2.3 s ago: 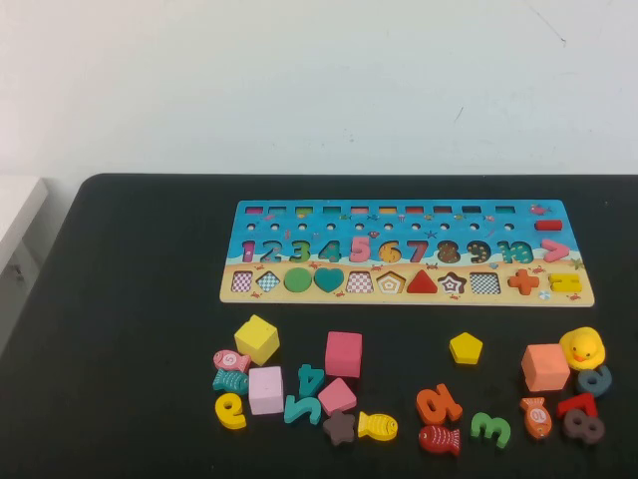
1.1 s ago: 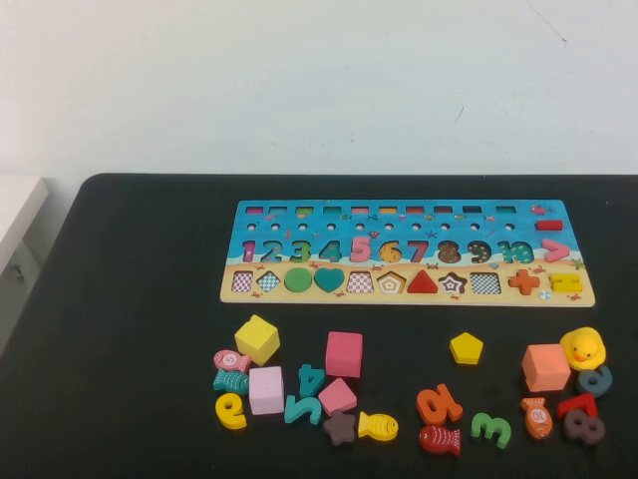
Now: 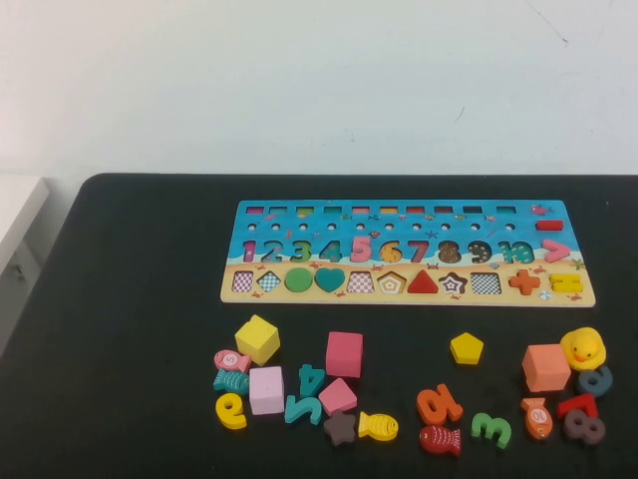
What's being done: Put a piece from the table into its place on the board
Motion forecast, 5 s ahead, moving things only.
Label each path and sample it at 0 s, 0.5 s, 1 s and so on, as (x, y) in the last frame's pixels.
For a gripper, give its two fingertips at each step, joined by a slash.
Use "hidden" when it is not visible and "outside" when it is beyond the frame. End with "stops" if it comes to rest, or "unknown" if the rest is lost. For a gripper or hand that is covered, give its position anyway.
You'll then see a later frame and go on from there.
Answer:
yellow pentagon piece: (466, 348) (466, 348) (466, 348) (466, 348) (466, 348) (466, 348) (416, 267) (392, 275) (395, 280) (398, 281) (402, 282)
robot's right gripper: outside outside (573, 296)/(574, 296) (460, 324)/(476, 317) (444, 344)/(485, 331) (451, 352)/(481, 343) (404, 271)/(431, 261) (381, 277)/(403, 265) (384, 285)/(406, 272) (388, 285)/(411, 274) (393, 286)/(417, 276)

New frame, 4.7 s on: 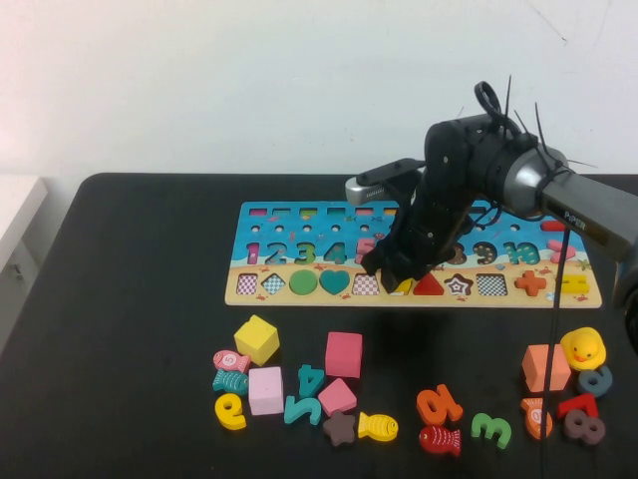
yellow pentagon piece: (400, 280) (403, 283) (406, 284) (410, 285) (412, 285) (413, 286) (416, 287) (421, 291) (419, 281) (416, 281) (422, 277)
blue wooden puzzle board: (411, 255) (416, 256) (418, 257) (418, 258) (421, 259) (424, 260) (428, 261) (433, 263) stops
robot's right gripper: (389, 285)/(413, 274) (393, 287)/(417, 277) (395, 284)/(420, 275) (395, 288)/(421, 279) (394, 292)/(419, 281) (398, 292)/(424, 282) (404, 290)/(431, 280) (409, 296)/(437, 286) (408, 276)/(435, 267) (402, 285)/(429, 276) (408, 280)/(435, 270)

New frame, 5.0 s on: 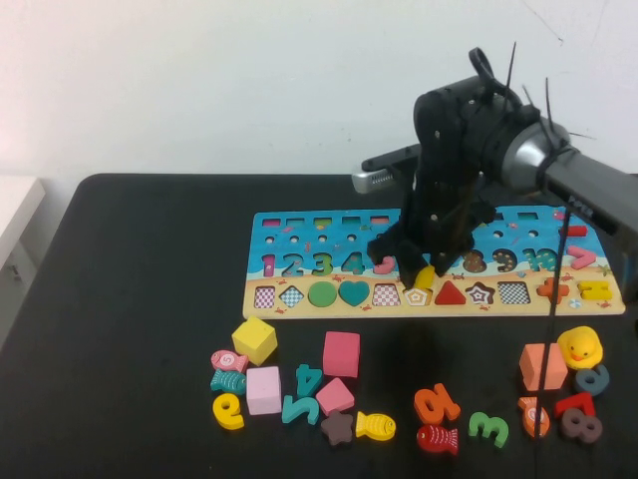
yellow pentagon piece: (422, 277) (433, 288) (424, 300) (422, 298) (421, 295) (421, 293) (426, 295) stops
robot's right gripper: (408, 280)/(435, 270) (419, 292)/(446, 280) (410, 305)/(437, 294) (402, 287)/(429, 277) (411, 297)/(438, 286) (403, 300)/(430, 291) (407, 300)/(445, 285) (400, 283)/(415, 276) (407, 298)/(408, 297) (406, 296)/(407, 295) (423, 244)/(424, 243)

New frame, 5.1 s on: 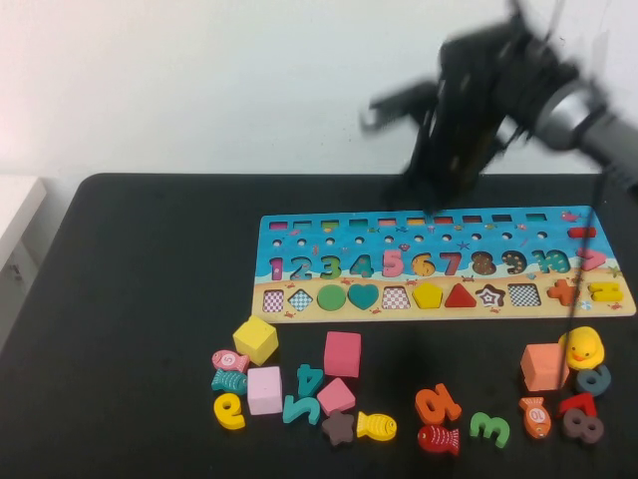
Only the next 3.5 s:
robot's right gripper: (426, 207)/(428, 206) outside outside outside outside outside outside outside

